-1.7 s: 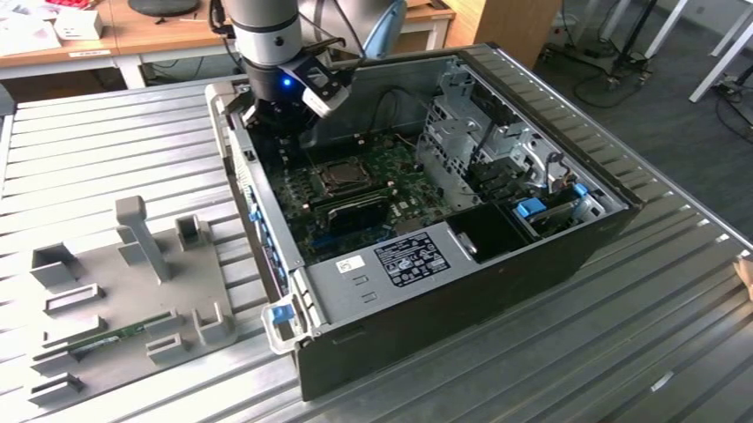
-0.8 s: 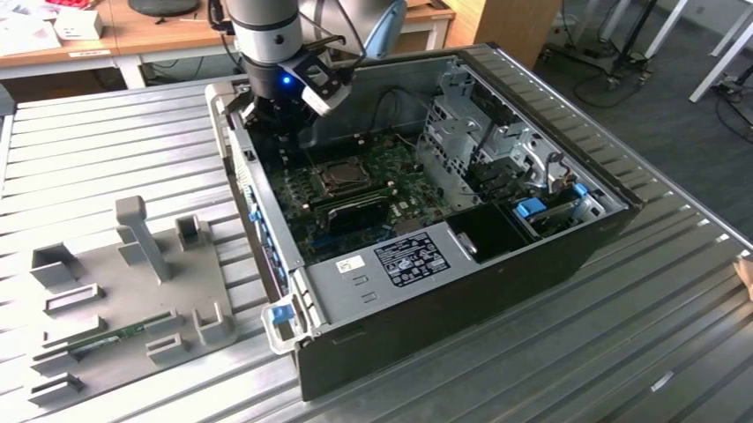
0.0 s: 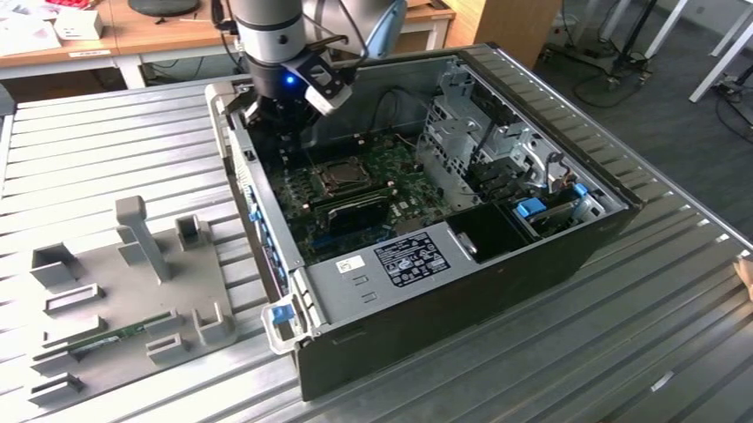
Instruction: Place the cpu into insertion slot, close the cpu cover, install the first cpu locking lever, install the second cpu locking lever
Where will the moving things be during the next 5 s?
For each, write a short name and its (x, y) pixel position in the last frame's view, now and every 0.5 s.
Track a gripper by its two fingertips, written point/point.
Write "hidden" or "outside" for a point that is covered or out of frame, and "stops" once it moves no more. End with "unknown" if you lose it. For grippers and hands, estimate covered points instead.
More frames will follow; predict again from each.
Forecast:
metal cpu locking lever: (307, 152) (309, 151) (312, 150) (316, 148) (324, 150) stops
gripper: (298, 145)/(298, 145) (301, 144)/(301, 144) (307, 142)/(307, 142) (315, 140)/(315, 140) (317, 140)/(317, 140) (317, 140)/(317, 140) (317, 140)/(317, 140) (320, 140)/(320, 141) (323, 140)/(323, 140) stops

